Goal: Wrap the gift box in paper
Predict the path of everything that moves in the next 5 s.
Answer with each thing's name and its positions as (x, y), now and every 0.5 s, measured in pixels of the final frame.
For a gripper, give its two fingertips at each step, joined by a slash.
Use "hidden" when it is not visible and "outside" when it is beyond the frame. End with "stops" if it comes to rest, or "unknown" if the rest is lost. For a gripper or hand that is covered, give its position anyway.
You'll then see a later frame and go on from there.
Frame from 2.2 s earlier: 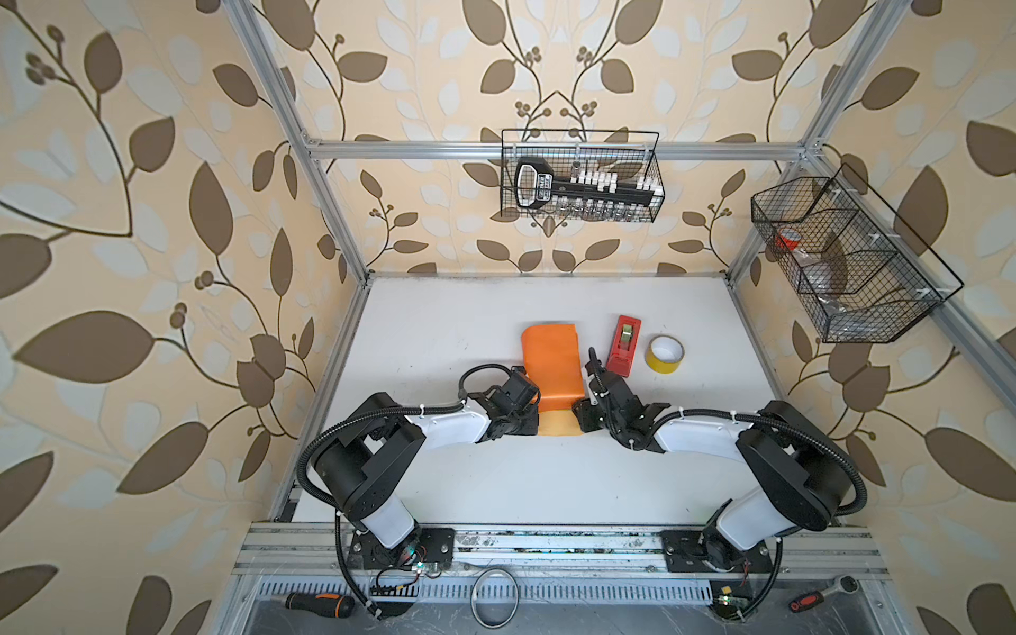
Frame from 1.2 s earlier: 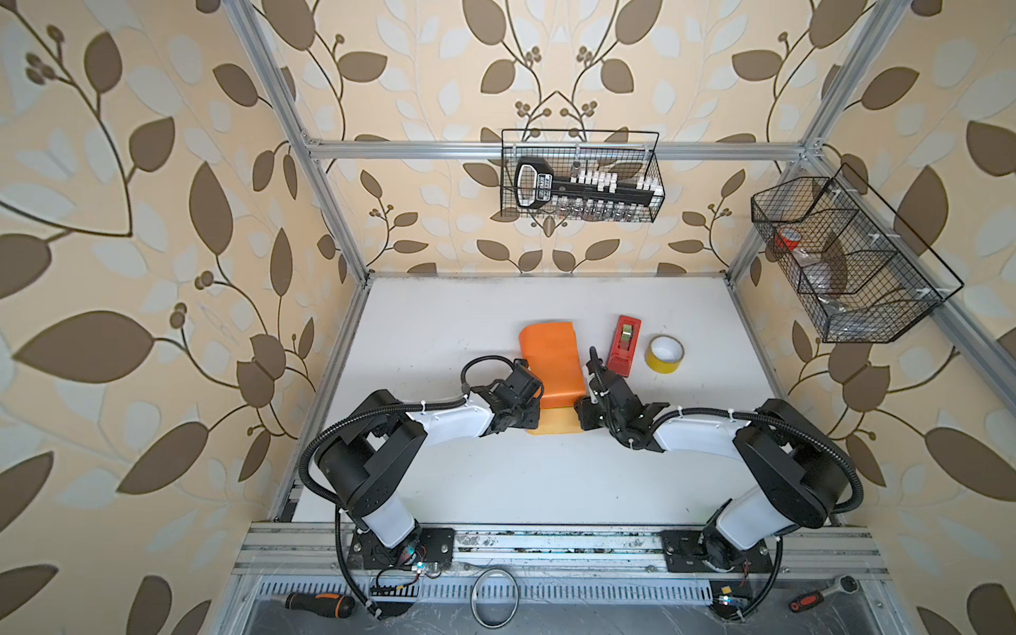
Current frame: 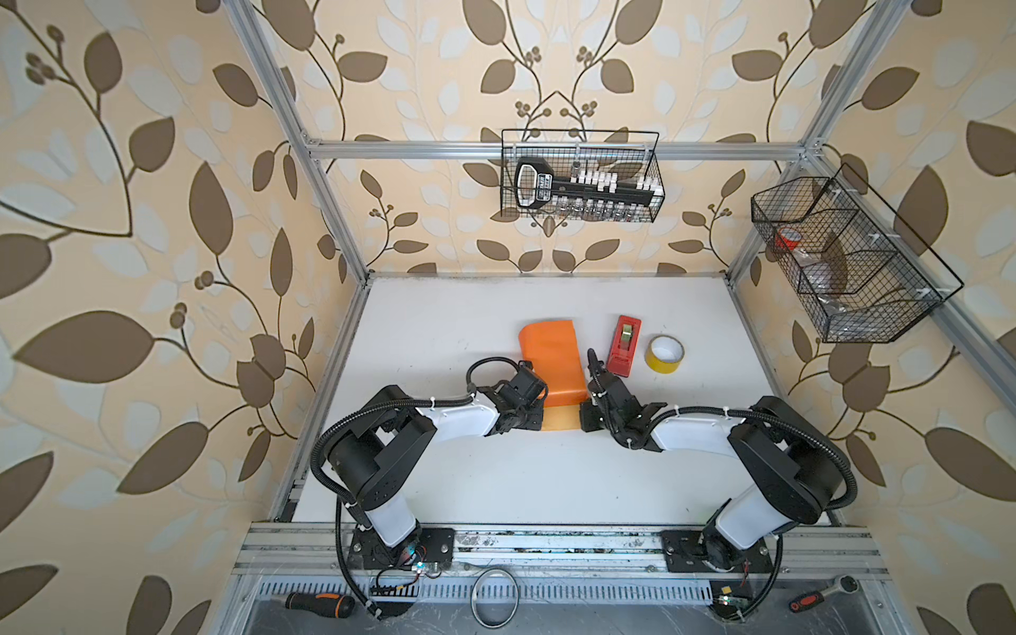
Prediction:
left gripper: (543, 419)/(541, 427) (542, 418)/(541, 426) (542, 418)/(540, 426) (544, 401)/(538, 417) (549, 382)/(535, 405) (557, 394)/(535, 408) (559, 401)/(535, 411) stops
right gripper: (579, 411)/(583, 425) (581, 412)/(585, 427) (583, 412)/(588, 428) (588, 408)/(593, 421) (594, 402)/(599, 411) (596, 403)/(601, 412) (596, 406)/(599, 414) (593, 408)/(596, 416) (591, 407)/(594, 414) (586, 408)/(589, 414) (581, 408)/(584, 414)

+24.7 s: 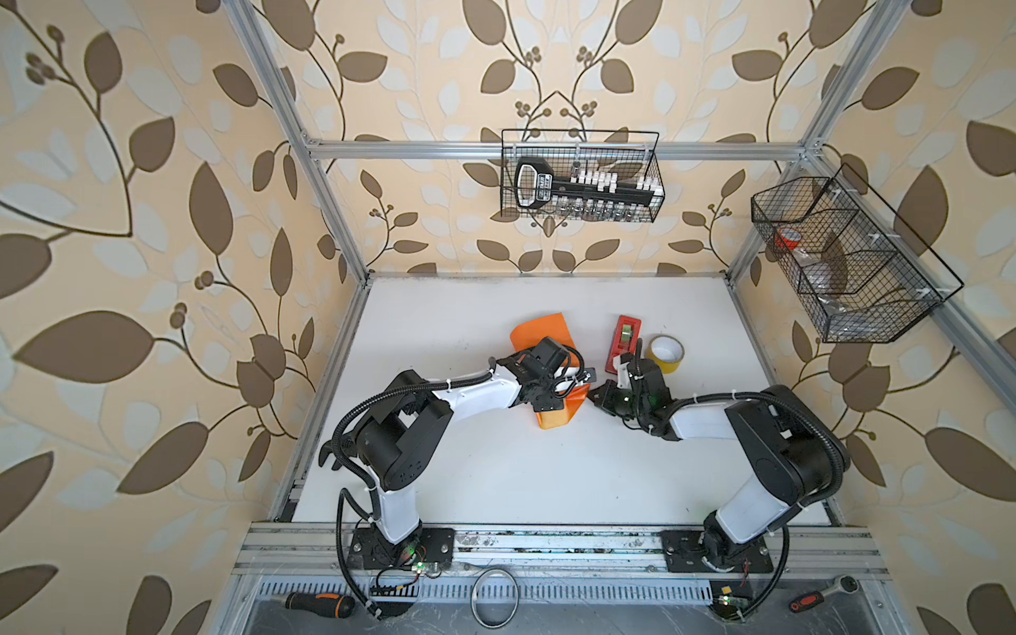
left gripper: (564, 405)/(538, 411) (557, 388)/(542, 395) (550, 372)/(546, 378) (552, 361)/(552, 367) (521, 371)/(520, 378) (514, 399)/(512, 406) (522, 410)/(521, 416) (528, 407)/(526, 414) (531, 403)/(530, 410) (540, 405)/(538, 412) (541, 408)/(538, 415)
right gripper: (586, 392)/(587, 397) (578, 382)/(580, 387) (571, 373)/(573, 377) (567, 381)/(568, 386) (568, 380)/(576, 395) (560, 380)/(572, 399) stops

